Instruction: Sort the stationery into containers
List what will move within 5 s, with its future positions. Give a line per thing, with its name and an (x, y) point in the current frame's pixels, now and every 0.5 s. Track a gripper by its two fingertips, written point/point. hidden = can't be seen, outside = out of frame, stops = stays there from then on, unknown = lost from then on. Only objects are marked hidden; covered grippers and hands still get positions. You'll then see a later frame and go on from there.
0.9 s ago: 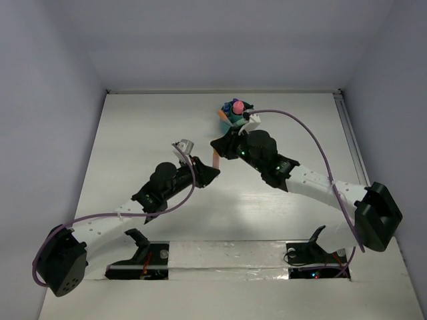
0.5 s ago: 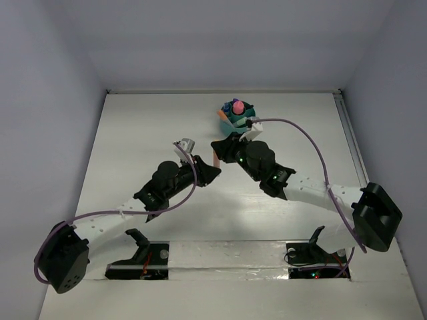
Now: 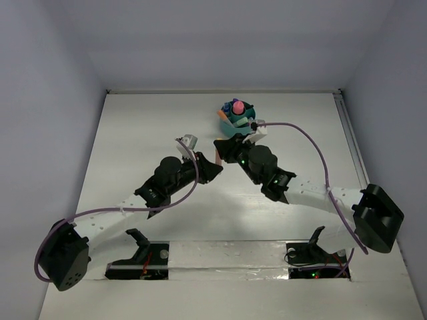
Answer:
orange highlighter: (219, 154) (221, 158) (222, 164) (220, 163) (224, 147) (228, 132) (231, 117) (234, 108) (234, 111) (233, 119) (233, 124)
robot's left gripper: (219, 165)/(221, 165) (221, 167)/(223, 168) (220, 172)/(222, 173) (217, 169)/(219, 170) (221, 168)/(223, 168) (201, 156)/(210, 159) (195, 165)/(210, 169) stops
robot's right gripper: (214, 142)/(218, 142) (217, 147)/(221, 147) (218, 154)/(222, 154) (219, 154)/(222, 155) (219, 152)/(223, 153) (229, 127)/(233, 128) (230, 105)/(235, 106) (233, 97)/(239, 97) (232, 101)/(237, 101) (234, 107)/(239, 107) (231, 106)/(253, 107)

